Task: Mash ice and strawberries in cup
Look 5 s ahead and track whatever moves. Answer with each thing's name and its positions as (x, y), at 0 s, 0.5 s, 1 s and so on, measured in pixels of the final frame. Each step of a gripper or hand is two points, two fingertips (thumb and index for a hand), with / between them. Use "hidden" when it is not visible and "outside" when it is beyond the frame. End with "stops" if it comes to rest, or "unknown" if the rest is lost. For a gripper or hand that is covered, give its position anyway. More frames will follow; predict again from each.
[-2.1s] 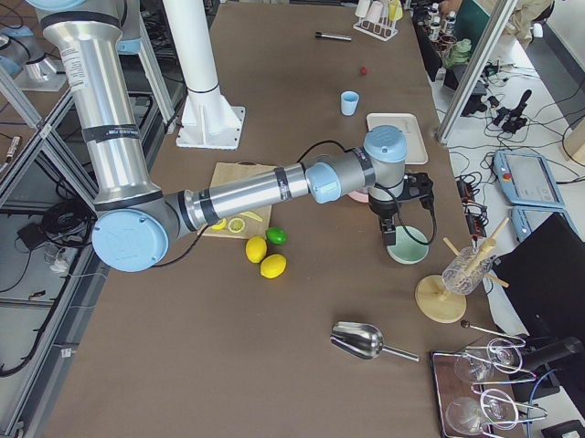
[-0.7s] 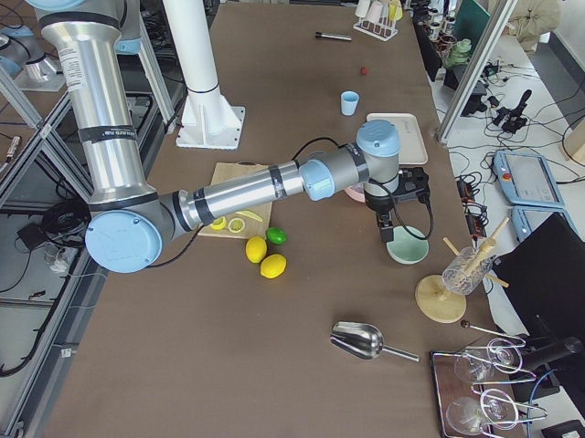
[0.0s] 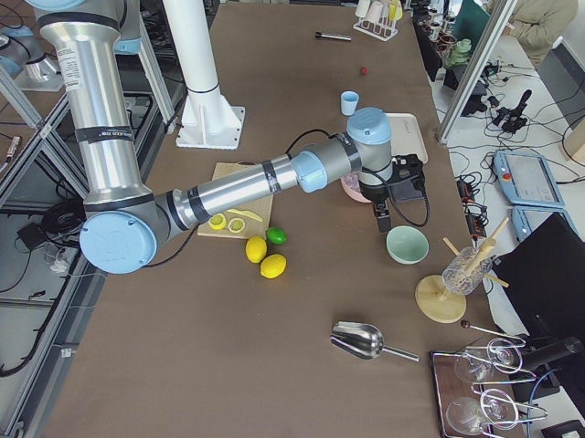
robot's left gripper: outside outside outside/(379, 2) outside/(379, 4) outside/(379, 6) outside/(379, 7) outside/(378, 7) stops
robot's right gripper: (377, 203)/(384, 230) (377, 199)/(385, 226) (379, 176)/(390, 200) (372, 153)/(384, 173) (364, 154)/(374, 171) (355, 159)/(364, 174) (355, 168)/(363, 182) (361, 171)/(369, 184) (359, 174)/(367, 187) (357, 173)/(365, 186) (355, 176)/(363, 188)

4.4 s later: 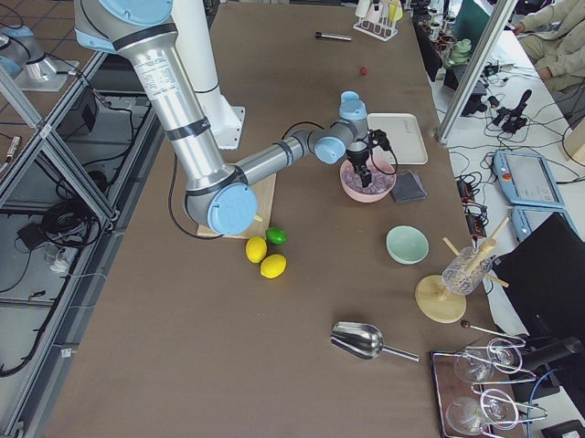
first clear ice cube: (366, 185) (365, 185) (365, 184) (365, 182) (368, 178) (373, 165) (382, 136) (379, 117) (375, 99) (370, 85) (361, 84)
hand on the left: (516, 33)/(510, 32) outside outside outside outside outside (538, 39)/(532, 42) outside outside outside outside
robot's right gripper: (358, 173)/(365, 186) (355, 175)/(363, 188) (358, 178)/(362, 186) (361, 180)/(364, 184) (364, 178)/(366, 182) (370, 164)/(372, 168) (379, 133)/(382, 137) (380, 99)/(383, 103) (373, 85)/(377, 88) (366, 81)/(369, 84) (356, 82)/(359, 85)

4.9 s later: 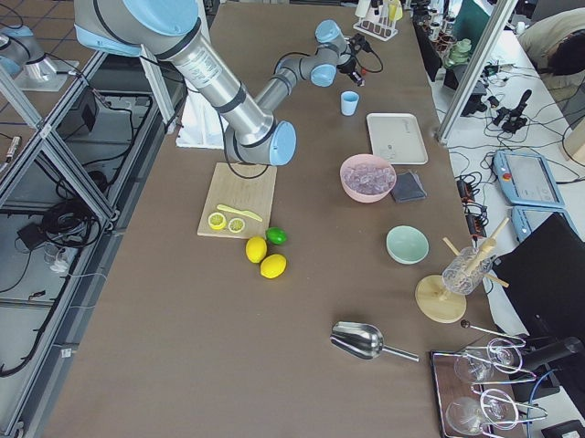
robot's right gripper: (357, 81)/(360, 84) (350, 86)/(353, 89) (348, 86)/(351, 89) (349, 88)/(352, 90) (350, 88)/(353, 91) (351, 84)/(356, 89) (355, 76)/(366, 87) (375, 75)/(386, 88) (391, 83)/(401, 100) (397, 101)/(406, 121) (393, 130)/(400, 152)

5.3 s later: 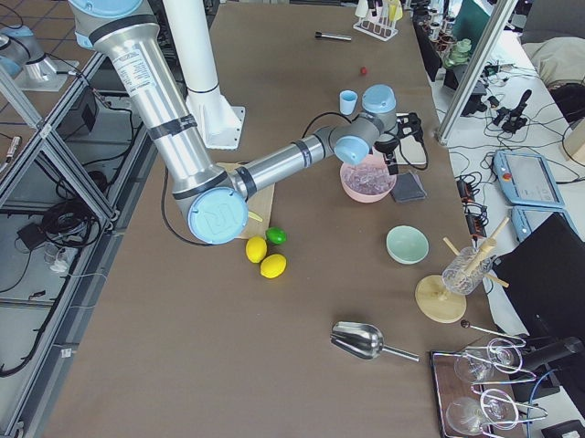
second clear ice cube: (367, 184) (367, 184) (367, 184) (367, 184) (367, 184) (367, 184) (366, 181) (368, 175) (375, 165) (381, 155) (380, 128)
robot's right gripper: (386, 150)/(393, 172) (381, 158)/(388, 178) (369, 154)/(377, 171) (361, 161)/(369, 176) (362, 168)/(368, 180) (362, 172)/(367, 184) (360, 171)/(365, 183) (363, 174)/(366, 179) (367, 175)/(370, 178) (378, 161)/(380, 165) (382, 122)/(384, 126)

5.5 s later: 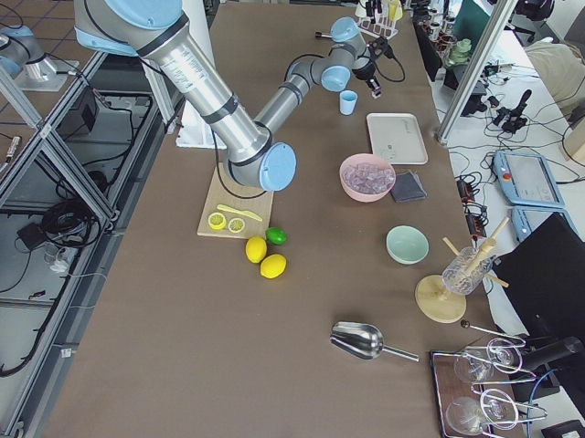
second clear ice cube: (377, 95) (370, 89) (364, 83) (356, 85) hidden hidden hidden hidden hidden hidden hidden
hand on the right: outside outside outside outside outside outside (551, 83)/(552, 93) (545, 81)/(549, 91) (527, 72)/(528, 82) (500, 59)/(495, 68) (487, 64)/(480, 74)
robot's right gripper: (376, 92)/(379, 96) (368, 78)/(370, 81) (364, 79)/(367, 81) (355, 80)/(358, 83) (349, 84)/(351, 87) (350, 89)/(353, 92) (351, 86)/(357, 92) (354, 79)/(366, 90) (368, 92)/(380, 106) (372, 111)/(382, 127) (376, 127)/(383, 144)

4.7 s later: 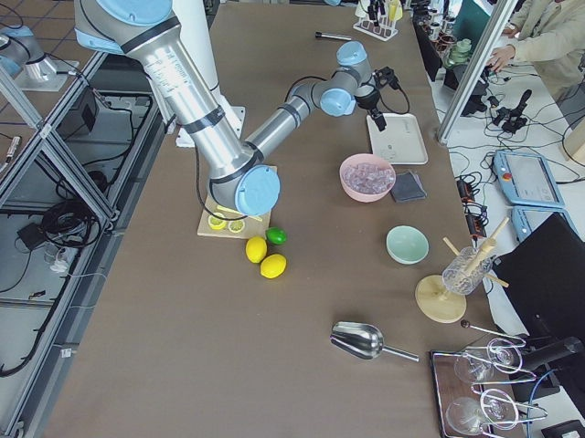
third clear ice cube: (376, 184) (376, 184) (376, 184) (376, 184) (376, 184) (376, 183) (376, 180) (376, 177) (377, 171) (383, 142) (390, 113)
hand on the right: (492, 55)/(485, 64) (485, 69)/(478, 79) (479, 81)/(472, 92) (477, 90)/(470, 99) (483, 93)/(476, 99) (487, 97)/(479, 102) (489, 102)/(482, 105) (493, 103)/(485, 106) (503, 92)/(497, 98) (508, 90)/(502, 96) (514, 89)/(508, 94)
robot's right gripper: (373, 119)/(383, 134) (377, 131)/(382, 147) (373, 148)/(377, 164) (370, 160)/(373, 174) (374, 170)/(377, 183) (375, 171)/(377, 184) (375, 174)/(377, 182) (376, 173)/(377, 177) (377, 169)/(378, 173) (388, 146)/(389, 151) (397, 104)/(399, 109)

